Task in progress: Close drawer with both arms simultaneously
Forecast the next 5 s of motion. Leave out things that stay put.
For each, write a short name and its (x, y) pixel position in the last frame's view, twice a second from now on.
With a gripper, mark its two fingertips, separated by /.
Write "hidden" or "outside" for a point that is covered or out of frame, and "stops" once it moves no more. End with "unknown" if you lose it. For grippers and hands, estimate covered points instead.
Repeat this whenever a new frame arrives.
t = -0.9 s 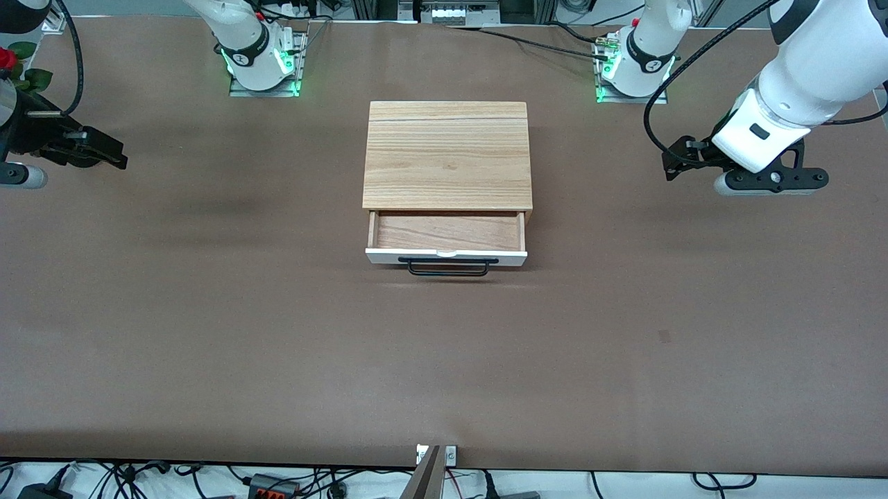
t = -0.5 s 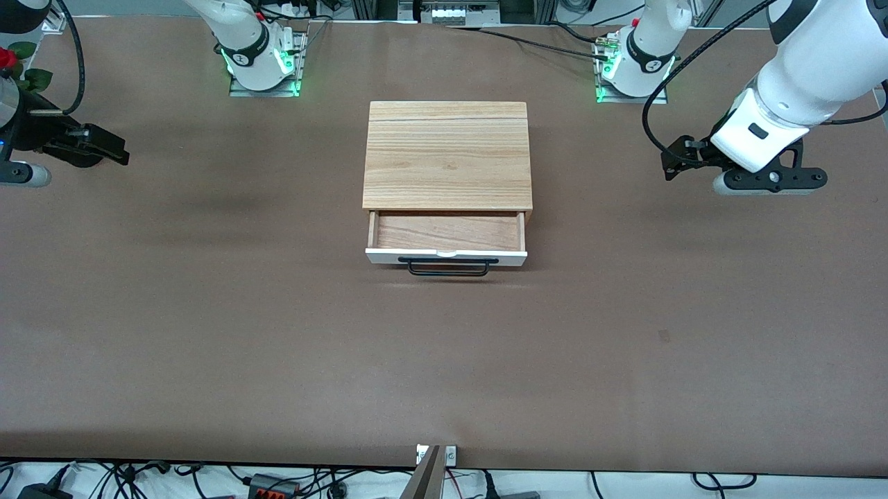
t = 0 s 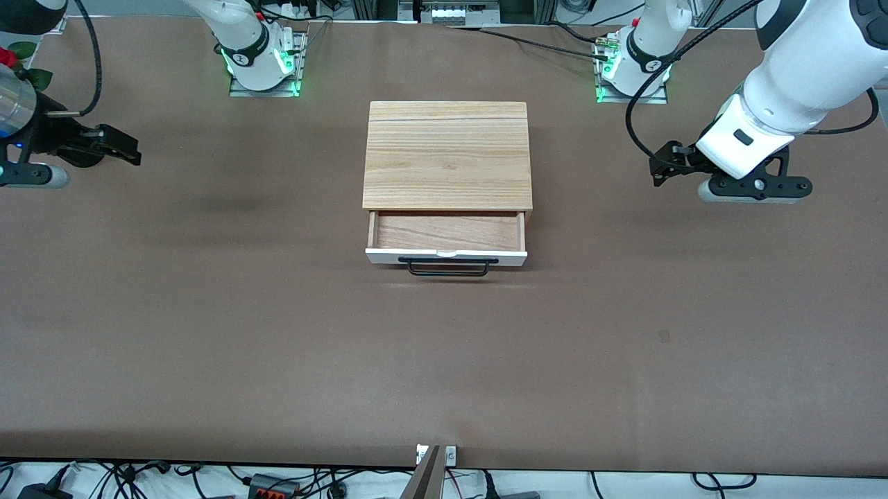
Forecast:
white-front wooden drawer: (447, 216) (447, 216) (447, 216) (447, 216) (447, 216) (447, 216) (447, 212) (447, 201) (447, 189) (447, 180) (447, 179)
robot's left gripper: (656, 182)/(710, 183) (629, 194)/(680, 198) (587, 227)/(633, 231) (544, 255)/(587, 257) (509, 268)/(549, 272) (506, 270)/(547, 274) (496, 258)/(537, 263) (495, 251)/(534, 257) (493, 236)/(533, 243) (496, 222)/(536, 230) (497, 220)/(537, 227)
robot's right gripper: (84, 158)/(137, 161) (117, 181)/(168, 180) (190, 229)/(233, 224) (281, 271)/(316, 268) (336, 286)/(370, 281) (363, 280)/(396, 275) (369, 270)/(402, 264) (372, 262)/(404, 257) (376, 247)/(408, 241) (377, 233)/(410, 226) (377, 233)/(410, 226)

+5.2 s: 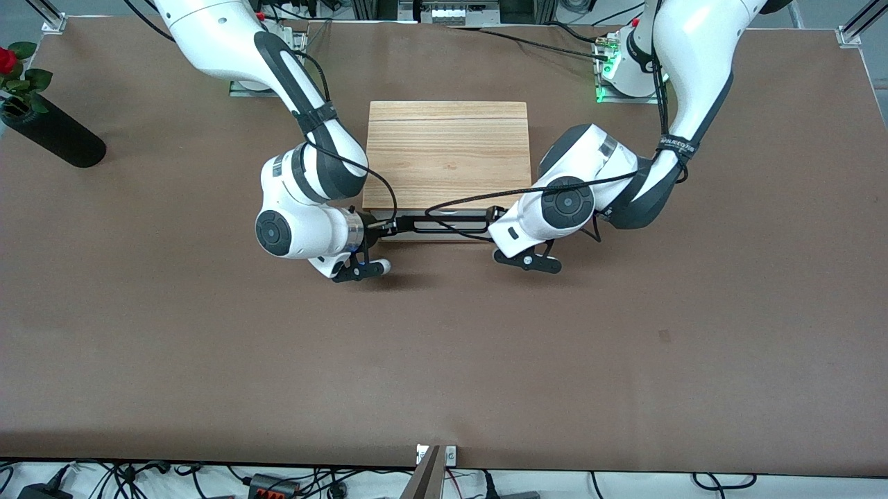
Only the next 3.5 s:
robot's left gripper: (498, 221)/(538, 228) (503, 228)/(544, 235) (517, 241)/(559, 246) (577, 252)/(624, 251) (647, 231)/(699, 223) (682, 205)/(736, 197) (684, 193)/(740, 194) (688, 192)/(744, 190)
robot's right gripper: (377, 233)/(410, 226) (354, 248)/(389, 238) (293, 253)/(335, 241) (225, 236)/(273, 226) (162, 188)/(215, 183) (110, 178)/(168, 178) (89, 187)/(144, 187) (49, 156)/(105, 161)

